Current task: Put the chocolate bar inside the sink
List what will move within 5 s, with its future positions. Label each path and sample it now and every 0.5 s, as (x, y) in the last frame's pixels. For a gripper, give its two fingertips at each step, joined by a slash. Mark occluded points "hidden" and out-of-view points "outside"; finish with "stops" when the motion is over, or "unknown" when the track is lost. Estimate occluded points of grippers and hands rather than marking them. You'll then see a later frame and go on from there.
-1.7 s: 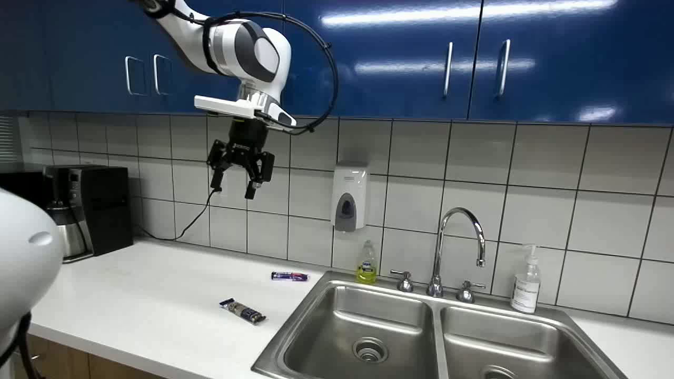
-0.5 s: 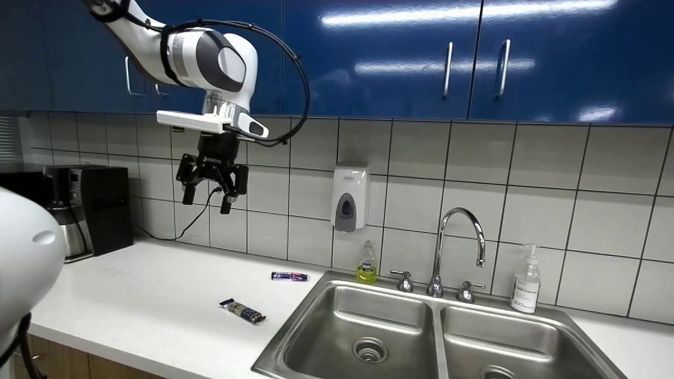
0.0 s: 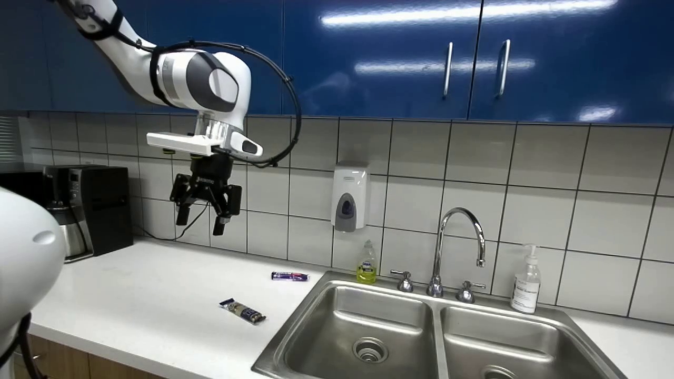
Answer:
gripper: (219, 235)/(183, 226) (235, 264)/(203, 255) (252, 291)/(223, 281) (260, 299)/(232, 291) (261, 306)/(234, 299) (261, 307)/(234, 300) (261, 308)/(233, 302) (266, 304)/(234, 303) (259, 304)/(227, 307) (264, 303)/(233, 311) (262, 300)/(234, 309)

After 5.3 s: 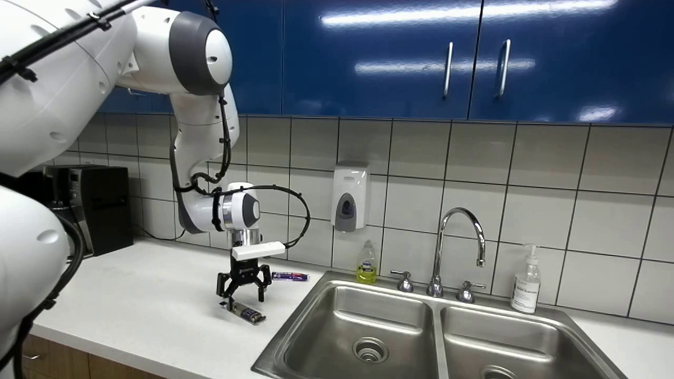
blue and tan chocolate bar: (242, 311) (242, 311) (242, 311) (243, 310) (244, 310) (244, 310) (246, 303) (247, 298) (248, 296) (256, 295) (272, 297)
gripper: (260, 301)/(232, 310) (258, 306)/(231, 315) (258, 305)/(231, 315) (256, 309)/(234, 316) (251, 311)/(242, 314) (252, 312)/(242, 315) (252, 307)/(243, 310) (253, 300)/(244, 303) (252, 296)/(241, 298) (261, 292)/(250, 291) (280, 293)/(270, 291)

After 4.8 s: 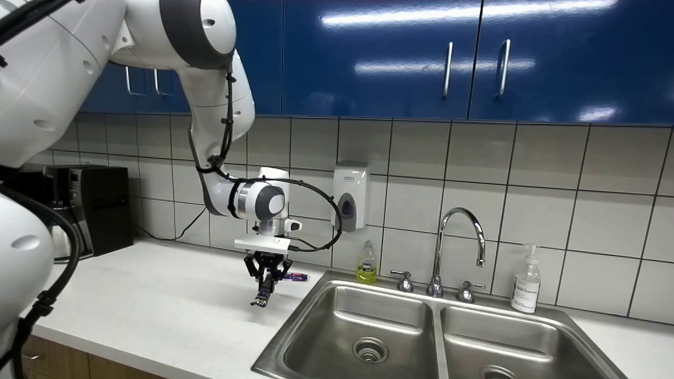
blue and tan chocolate bar: (264, 295) (284, 299) (304, 306) (319, 310) (333, 315) (340, 327) (340, 344) (341, 354) (342, 360) (341, 368) (343, 370)
gripper: (272, 291)/(261, 290) (292, 296)/(282, 294) (314, 305)/(304, 302) (329, 312)/(319, 308) (342, 316)/(332, 312) (352, 327)/(342, 323) (349, 347)/(340, 343) (351, 356)/(342, 352) (351, 363)/(341, 359) (349, 372)/(340, 369) (350, 376)/(341, 372)

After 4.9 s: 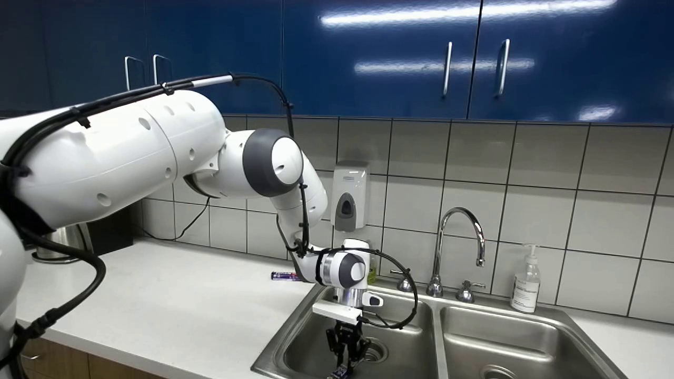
gripper: (350, 375)/(341, 372) (357, 374)/(335, 366) (361, 355)/(335, 347) (362, 337)/(335, 329) (353, 317)/(326, 309) (326, 305)/(298, 298) (295, 309)/(265, 302) (271, 312)/(237, 308) (254, 311)/(217, 308) (247, 307)/(209, 305) (246, 307)/(208, 305)

